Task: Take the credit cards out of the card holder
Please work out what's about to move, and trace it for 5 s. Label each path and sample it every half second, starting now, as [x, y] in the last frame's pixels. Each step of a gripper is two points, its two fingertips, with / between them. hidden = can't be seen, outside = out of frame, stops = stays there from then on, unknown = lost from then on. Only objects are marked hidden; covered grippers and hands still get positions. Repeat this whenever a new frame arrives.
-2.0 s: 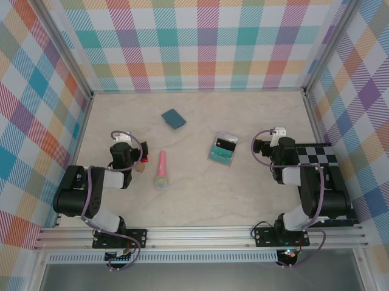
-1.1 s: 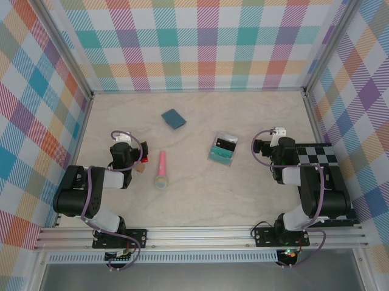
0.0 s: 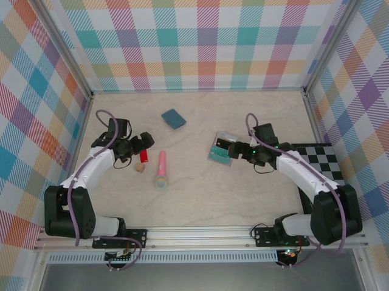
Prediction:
teal card holder wallet: [174, 119] [174, 119] [174, 119] [174, 119] [176, 115] [177, 123] [177, 130] [177, 138] [178, 137] [178, 136] [174, 138]
robot's left gripper: [120, 153]/[138, 142] [132, 151]/[148, 140] [148, 135]/[161, 125] [155, 127]/[163, 121] [162, 121]/[165, 118] [163, 128]/[163, 128] [163, 147]/[165, 147] [159, 146]/[170, 136] [162, 142]/[168, 133] [163, 137]/[164, 135] [158, 136]/[159, 136]
robot's right gripper: [234, 149]/[252, 154] [227, 156]/[239, 158] [227, 149]/[238, 150] [225, 144]/[238, 146] [224, 147]/[237, 149] [223, 145]/[236, 148] [212, 146]/[225, 148] [198, 139]/[209, 141] [193, 130]/[203, 132] [195, 131]/[206, 133] [199, 136]/[209, 138]

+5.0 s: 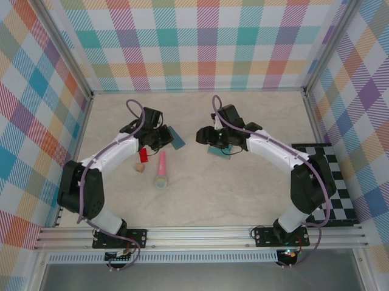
teal card holder wallet: [174, 138] [173, 157] [178, 167] [186, 172] [194, 175] [197, 176] [201, 176] stops
robot's left gripper: [158, 137]/[159, 136] [154, 150]/[155, 150] [179, 157]/[186, 158] [162, 149]/[183, 147] [147, 158]/[168, 152] [146, 161]/[164, 155] [162, 164]/[174, 158] [176, 172]/[182, 168] [182, 171]/[187, 168] [185, 172]/[187, 170] [187, 168]/[187, 168]
robot's right gripper: [199, 136]/[209, 138] [217, 143]/[228, 145] [237, 146]/[249, 150] [229, 148]/[241, 151] [192, 168]/[202, 169] [185, 176]/[194, 177] [196, 170]/[205, 170] [200, 171]/[208, 171] [200, 173]/[208, 173] [200, 172]/[208, 173] [204, 168]/[213, 168]

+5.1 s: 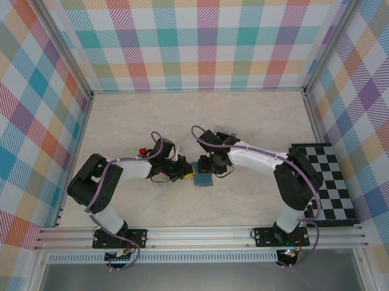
teal card holder wallet: [202, 174] [202, 174] [201, 175] [200, 176] [199, 176] [200, 175] [205, 173] [210, 172] stops
robot's left gripper: [187, 168]/[187, 168] [187, 168]/[187, 168] [186, 169]/[186, 169] [183, 171]/[183, 171] [173, 167]/[181, 163] [148, 161]/[167, 150] [150, 163]/[168, 151] [171, 165]/[186, 156] [186, 163]/[194, 158] [192, 160]/[201, 156] [191, 165]/[199, 161]
robot's right gripper: [203, 167]/[212, 167] [200, 169]/[209, 169] [205, 168]/[214, 168] [211, 168]/[219, 168] [211, 168]/[211, 168] [201, 160]/[202, 160] [211, 161]/[211, 161] [236, 170]/[236, 170] [236, 170]/[236, 170] stops

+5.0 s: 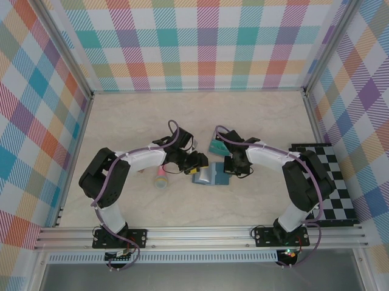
teal card holder wallet: [211, 173] [202, 173] [197, 173] [195, 173] stops
robot's right gripper: [233, 169]/[233, 170] [226, 171]/[226, 171] [216, 172]/[216, 172] [219, 169]/[222, 169] [212, 165]/[218, 165] [209, 176]/[212, 176] [208, 178]/[211, 179] [206, 177]/[211, 177] [206, 175]/[211, 176] [210, 165]/[214, 165] [206, 157]/[210, 158]

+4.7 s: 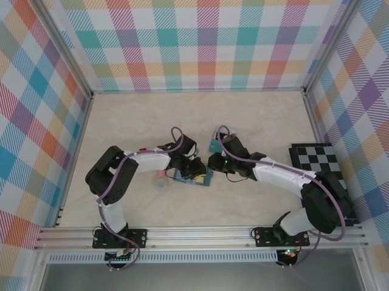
robot's left gripper: [196, 170]/[198, 169] [193, 171]/[198, 168] [193, 173]/[197, 171] [169, 168]/[176, 165] [167, 169]/[174, 167] [178, 166]/[182, 164] [192, 171]/[196, 169] [195, 172]/[197, 172] [180, 166]/[184, 165] [167, 167]/[175, 164] [174, 167]/[180, 165]
robot's right gripper: [211, 160]/[215, 160] [205, 158]/[208, 159] [203, 166]/[207, 167] [205, 168]/[208, 169] [205, 169]/[208, 170] [205, 169]/[208, 170] [209, 161]/[213, 162] [206, 162]/[208, 162] [206, 167]/[207, 167] stops

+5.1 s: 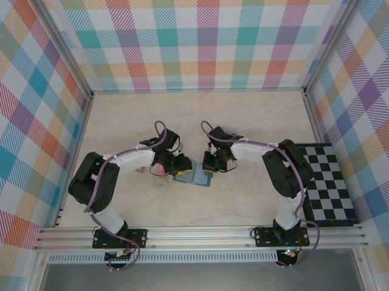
robot's left gripper: [176, 167]/[182, 165] [190, 171]/[195, 170] [194, 173]/[200, 171] [194, 173]/[197, 172] [170, 165]/[178, 162] [167, 169]/[176, 165] [174, 170]/[182, 167] [185, 169]/[192, 165] [186, 169]/[191, 166] [181, 167]/[185, 166] [180, 169]/[184, 167]
robot's right gripper: [206, 167]/[207, 167] [209, 161]/[210, 161] [208, 161]/[209, 162] [204, 163]/[205, 163] [204, 167]/[205, 167] [204, 167]/[205, 167] [204, 167]/[205, 167] [204, 166]/[205, 167] [213, 160]/[214, 160] [200, 166]/[201, 166] [202, 172]/[203, 172]

